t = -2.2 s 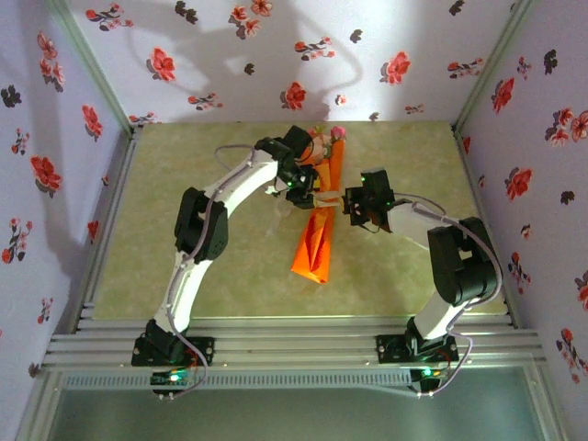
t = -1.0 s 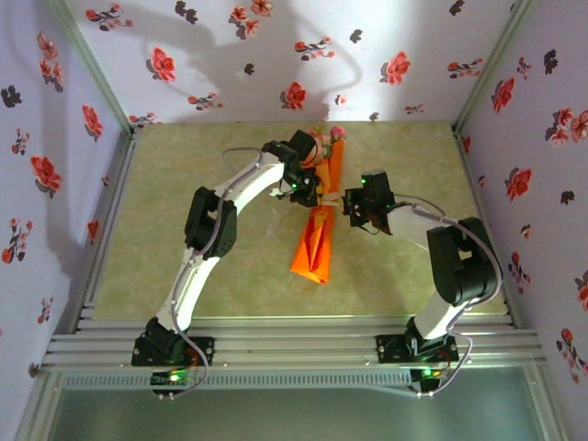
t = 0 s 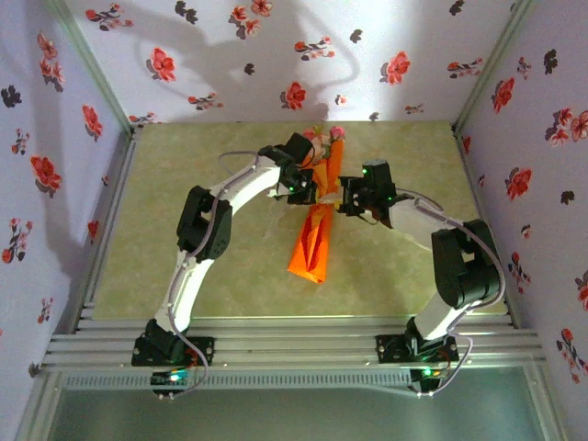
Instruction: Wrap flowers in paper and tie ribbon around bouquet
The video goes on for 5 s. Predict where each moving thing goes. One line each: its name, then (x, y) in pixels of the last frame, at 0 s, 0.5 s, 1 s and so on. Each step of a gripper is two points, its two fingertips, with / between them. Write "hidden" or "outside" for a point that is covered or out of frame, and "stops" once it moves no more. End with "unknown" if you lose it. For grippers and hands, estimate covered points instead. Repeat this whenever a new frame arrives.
robot's left gripper: (316, 200)/(316, 200) (317, 197)/(317, 197) (317, 196)/(317, 196) (317, 196)/(317, 196) (314, 198)/(316, 192) (313, 197)/(316, 183) (328, 206)/(332, 189) (326, 208)/(329, 192) (323, 203)/(324, 196) (321, 196)/(321, 195) (321, 198)/(322, 194)
robot's right gripper: (338, 185)/(337, 200) (336, 180)/(334, 195) (334, 187)/(333, 199) (333, 192)/(333, 192) (334, 200)/(334, 201) stops

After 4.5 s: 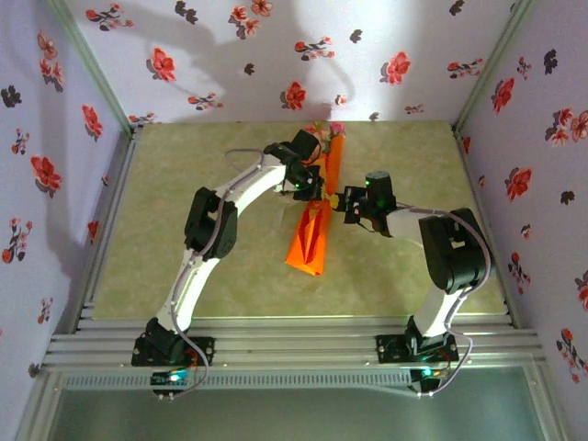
robot's right gripper: (332, 200)/(332, 200) (332, 198)/(332, 199) (332, 198)/(332, 199) (331, 201)/(331, 202) (328, 202)/(328, 203) (331, 197)/(330, 205) (332, 177)/(330, 184) (327, 184)/(326, 193) (328, 190)/(327, 200) (327, 194)/(326, 200) (326, 188)/(325, 195)

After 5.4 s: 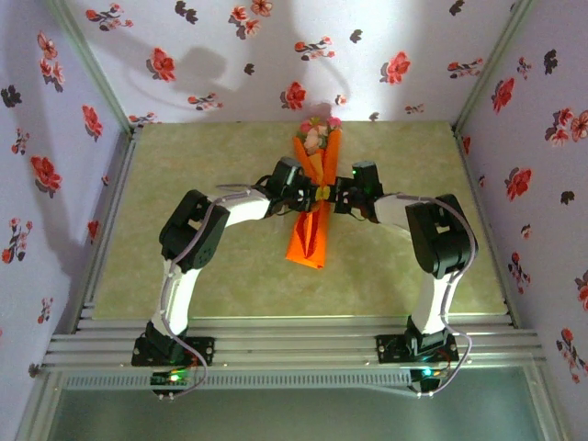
robot's left gripper: (320, 192)/(320, 192) (310, 199)/(313, 185) (300, 204)/(302, 186) (300, 201)/(301, 182) (321, 188)/(327, 176) (317, 201)/(325, 191) (320, 193)/(326, 185) (320, 196)/(321, 195) (320, 197)/(320, 197) stops
robot's right gripper: (325, 192)/(325, 193) (328, 191)/(328, 192) (328, 189)/(328, 190) (331, 189)/(331, 190) (333, 188)/(333, 189) (332, 188)/(332, 188) (332, 187)/(332, 188) (333, 190)/(333, 191) (333, 187)/(332, 190) (333, 183)/(332, 189) (329, 181)/(328, 189)

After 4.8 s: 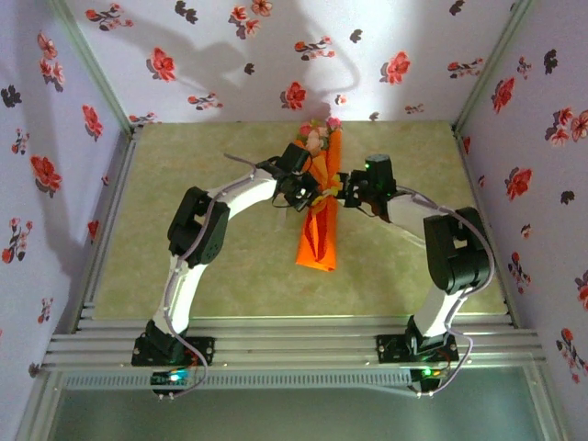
robot's right gripper: (334, 180)/(333, 188) (327, 185)/(326, 193) (327, 188)/(326, 196) (328, 191)/(328, 199) (328, 192)/(328, 198) (331, 188)/(331, 195) (344, 179)/(347, 182) (331, 193)/(332, 193) (323, 193)/(326, 196) stops

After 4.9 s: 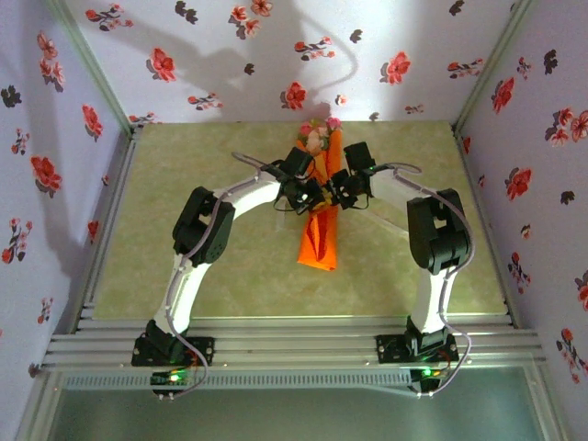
robot's left gripper: (322, 204)/(322, 204) (322, 201)/(322, 201) (319, 201)/(323, 197) (303, 204)/(308, 186) (308, 202)/(308, 184) (308, 195)/(308, 195) (306, 192)/(306, 192) (304, 194)/(304, 194) (305, 195)/(305, 195) (305, 199)/(305, 199) (308, 194)/(308, 194)
robot's right gripper: (324, 193)/(327, 198) (331, 194)/(331, 194) (336, 186)/(336, 187) (338, 185)/(338, 186) (340, 187)/(340, 187) (349, 185)/(349, 186) (362, 188)/(362, 189) (374, 193)/(374, 193) (380, 196)/(380, 196) (380, 201)/(380, 202) (358, 175)/(358, 189)

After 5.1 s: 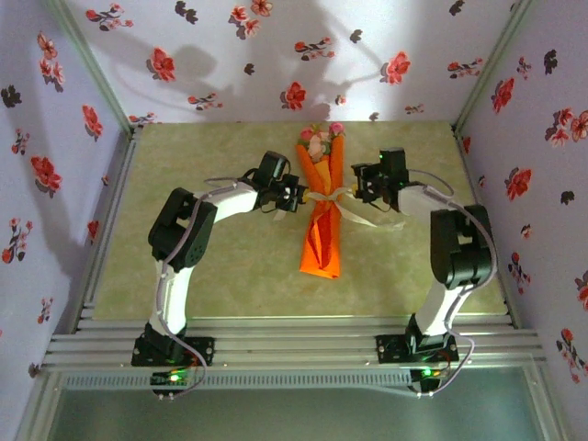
robot's left gripper: (308, 194)/(308, 194) (309, 193)/(309, 193) (309, 192)/(309, 192) (309, 193)/(309, 193) (310, 192)/(310, 192) (304, 205)/(304, 205) (304, 205)/(304, 205) (304, 205)/(304, 205) (290, 210)/(297, 188) (214, 179)/(232, 149) (151, 233)/(185, 223)
robot's right gripper: (353, 173)/(353, 185) (347, 182)/(349, 193) (348, 184)/(349, 196) (346, 180)/(347, 188) (342, 184)/(342, 185) (354, 189)/(354, 190) (360, 197)/(360, 198) (363, 199)/(364, 199) (377, 174)/(383, 199) (425, 155)/(447, 183) (409, 219)/(440, 232)

